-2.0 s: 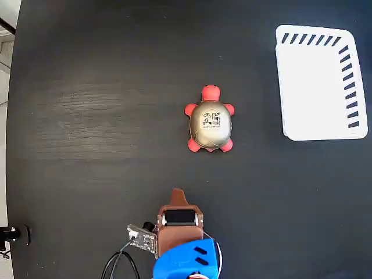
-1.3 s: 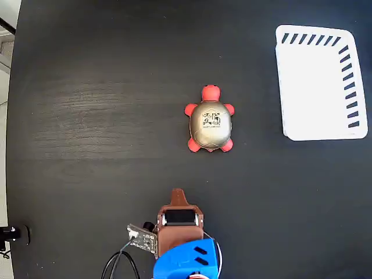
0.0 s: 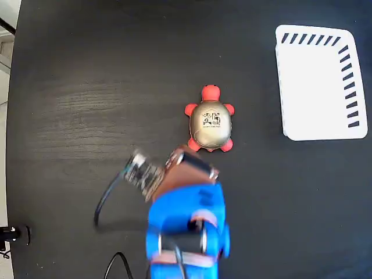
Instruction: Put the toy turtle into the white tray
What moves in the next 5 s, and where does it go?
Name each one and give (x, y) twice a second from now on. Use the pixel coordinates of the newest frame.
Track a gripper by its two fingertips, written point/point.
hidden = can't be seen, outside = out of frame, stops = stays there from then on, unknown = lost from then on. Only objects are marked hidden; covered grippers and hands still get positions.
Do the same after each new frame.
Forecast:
red toy turtle with gold shell: (210, 121) (210, 121) (210, 121) (210, 121) (210, 121) (210, 121) (210, 120) (210, 119) (210, 117) (236, 99) (301, 86)
brown gripper on blue arm: (185, 148)/(178, 155) (213, 127)/(183, 142) (226, 119)/(183, 137) (227, 117)/(182, 134) (230, 121)/(184, 135) (231, 123)/(187, 135) (231, 122)/(190, 133) (231, 120)/(190, 132) (231, 119)/(191, 130) (257, 102)/(215, 110) (322, 94)/(280, 94)

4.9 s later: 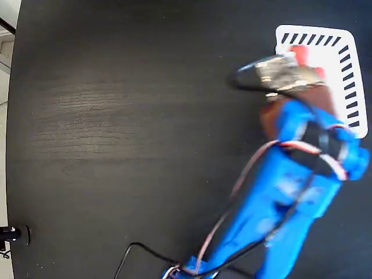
red toy turtle with gold shell: (293, 85) (325, 88) (324, 86) (321, 84) stops
brown gripper on blue arm: (314, 92)/(271, 93) (343, 97)/(304, 95) (342, 95)/(304, 94) (339, 92)/(302, 92) (339, 91)/(298, 91) (341, 91)/(297, 90) (334, 81)/(293, 85) (257, 79)/(238, 88) (168, 108)/(167, 112) (171, 152)/(171, 155) (172, 171)/(172, 174)

